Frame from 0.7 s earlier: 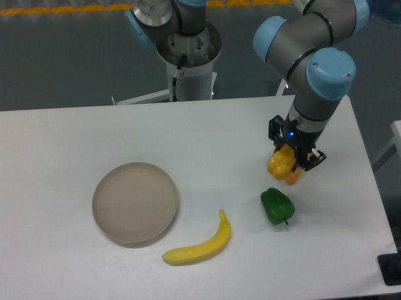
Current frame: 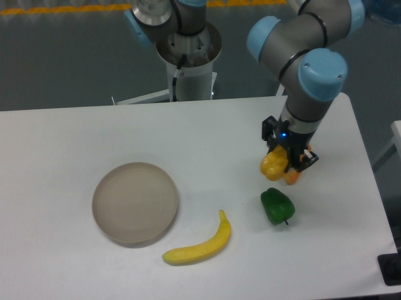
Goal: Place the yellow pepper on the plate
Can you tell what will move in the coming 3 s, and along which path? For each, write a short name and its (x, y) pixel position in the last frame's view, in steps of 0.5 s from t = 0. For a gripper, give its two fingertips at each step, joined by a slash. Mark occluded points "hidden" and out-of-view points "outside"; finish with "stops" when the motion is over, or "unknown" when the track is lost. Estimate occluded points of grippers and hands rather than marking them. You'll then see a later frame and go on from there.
yellow pepper: (276, 163) (242, 169) (207, 174) (158, 189) (133, 200) stops
gripper: (284, 164)/(279, 160) (242, 171)/(238, 167) (210, 173)/(206, 169) (158, 185)/(155, 180) (143, 211)/(123, 186) (178, 201)/(153, 178) (273, 181)/(246, 158)

